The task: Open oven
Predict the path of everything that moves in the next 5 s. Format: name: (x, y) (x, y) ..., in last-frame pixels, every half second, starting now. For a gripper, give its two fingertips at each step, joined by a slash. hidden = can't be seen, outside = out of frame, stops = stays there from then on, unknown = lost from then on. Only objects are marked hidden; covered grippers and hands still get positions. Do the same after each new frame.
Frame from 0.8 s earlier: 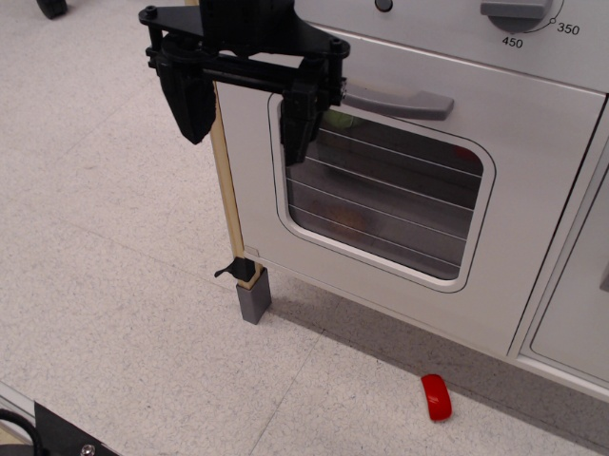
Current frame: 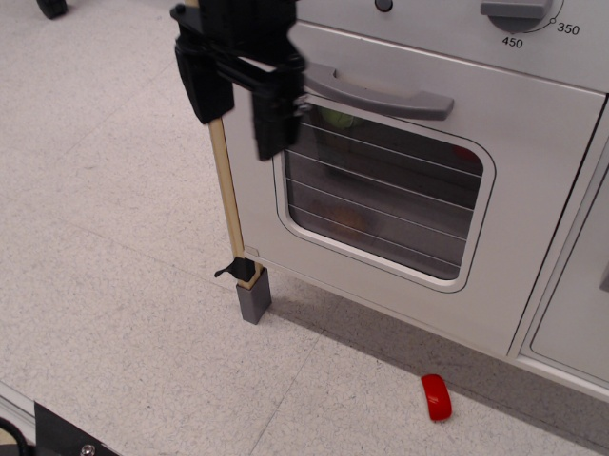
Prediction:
white oven door with window and grey handle: (393, 176) (393, 176) (393, 176) (393, 176) (386, 185) (370, 208) (366, 213) (373, 208) (370, 210) (322, 228) (227, 256)
black robot gripper: (207, 123)/(266, 160) (285, 78)/(287, 127) (347, 83)/(325, 135) (394, 98)/(359, 149) (379, 106)/(339, 158) (337, 125)/(290, 179) (285, 108)/(243, 162) (390, 64)/(351, 116) (434, 110)/(388, 170) (376, 164)/(318, 219) (250, 180)/(179, 226)

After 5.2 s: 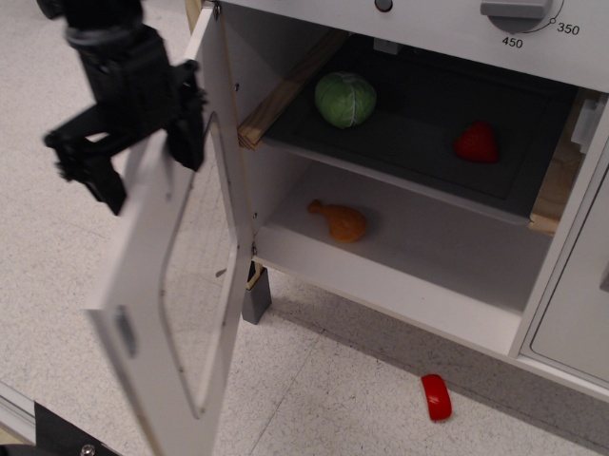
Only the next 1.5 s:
black robot gripper: (193, 170)/(117, 214) (201, 107)/(147, 159) (267, 135)/(244, 196) (219, 186)/(194, 246)

